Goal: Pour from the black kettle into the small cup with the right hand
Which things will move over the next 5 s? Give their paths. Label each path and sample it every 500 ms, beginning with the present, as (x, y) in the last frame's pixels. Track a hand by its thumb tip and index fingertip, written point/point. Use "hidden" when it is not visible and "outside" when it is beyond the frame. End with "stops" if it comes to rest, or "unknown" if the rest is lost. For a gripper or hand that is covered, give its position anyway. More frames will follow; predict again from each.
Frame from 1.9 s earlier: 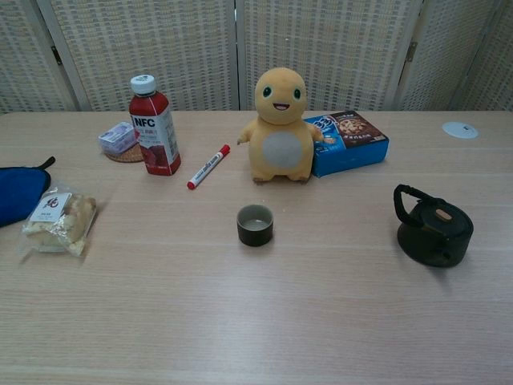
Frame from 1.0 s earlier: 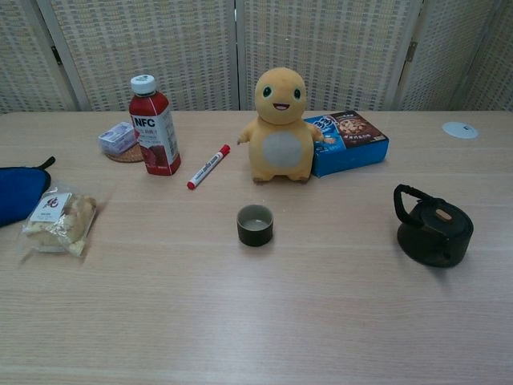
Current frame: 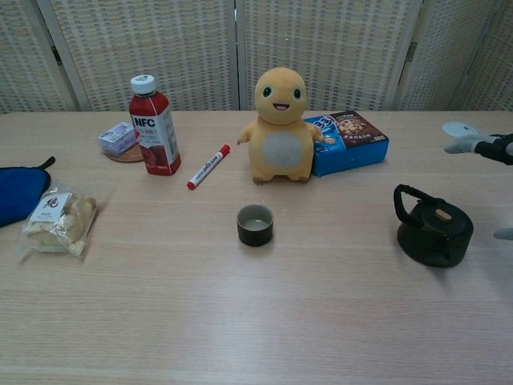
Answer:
black kettle: (434, 229) (426, 225) (411, 217) (400, 211) (398, 209) (398, 209) (398, 209) (402, 211) (404, 210) (410, 218) (410, 218)
five-fingered robot hand: (494, 235)/(445, 150) (467, 237)/(420, 157) (437, 232)/(392, 153) (416, 218)/(378, 144) (398, 197)/(370, 141) (379, 183)/(360, 156) (376, 184)/(362, 170) (380, 180)/(371, 169) (407, 168)/(398, 164) (430, 189)/(416, 177) (453, 221)/(430, 184)

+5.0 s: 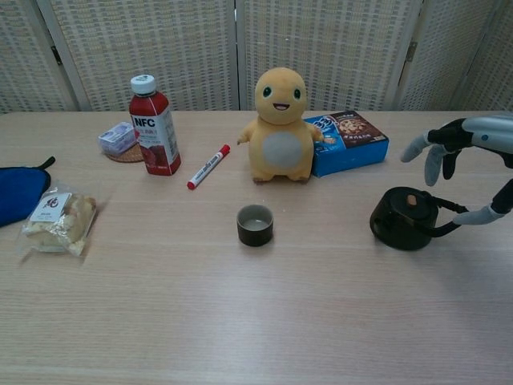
five-fingered robot hand: (453, 221)/(430, 184) (456, 237)/(442, 206) (451, 244)/(444, 213) (430, 240)/(446, 214) (426, 243)/(444, 216) (425, 249)/(442, 220) (427, 260)/(443, 227) (433, 274)/(450, 239) (441, 282)/(462, 251) (427, 261)/(465, 230) (409, 230)/(446, 208)

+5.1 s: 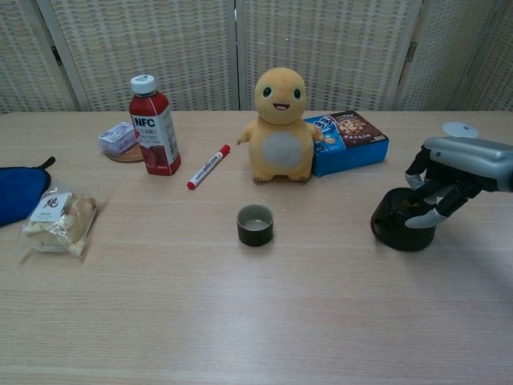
black kettle: (406, 216) (408, 213) (415, 205) (408, 187) (382, 176) (345, 172) (315, 171) (296, 174) (288, 172) (281, 170) (277, 170)
five-fingered robot hand: (406, 224)/(441, 205) (399, 217)/(436, 196) (392, 193)/(432, 171) (377, 162)/(419, 143) (350, 143)/(389, 132) (314, 144)/(348, 130) (281, 148)/(306, 133) (256, 160)/(277, 144) (246, 166)/(263, 150) (238, 170)/(251, 153) (234, 176)/(246, 158)

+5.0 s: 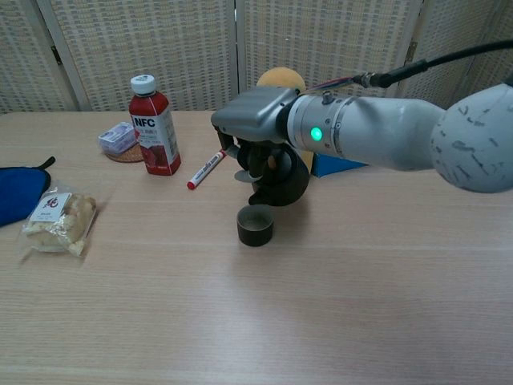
black kettle: (277, 170) (276, 169) (276, 168) (276, 167) (276, 167) (276, 167) (277, 168) (277, 168) (275, 168) (282, 172) (324, 184)
five-fingered robot hand: (234, 176)/(246, 158) (233, 179)/(244, 161) (234, 179)/(244, 162) (234, 180)/(243, 163) (234, 181)/(242, 164) (234, 183)/(242, 165) (235, 184)/(243, 166) (233, 181)/(242, 163) (229, 175)/(240, 157) (238, 163)/(255, 144) (286, 162)/(310, 145)

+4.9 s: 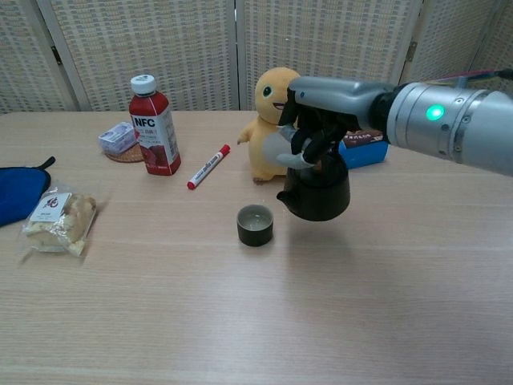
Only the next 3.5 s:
black kettle: (316, 180) (355, 199) (379, 214) (382, 220) (383, 221) (384, 221) (388, 224) (390, 225)
five-fingered robot hand: (277, 158)/(301, 141) (321, 178)/(346, 160) (356, 200)/(382, 179) (368, 219)/(395, 193) (370, 222)/(385, 199) (379, 211)/(376, 178) (462, 190)/(448, 146) outside

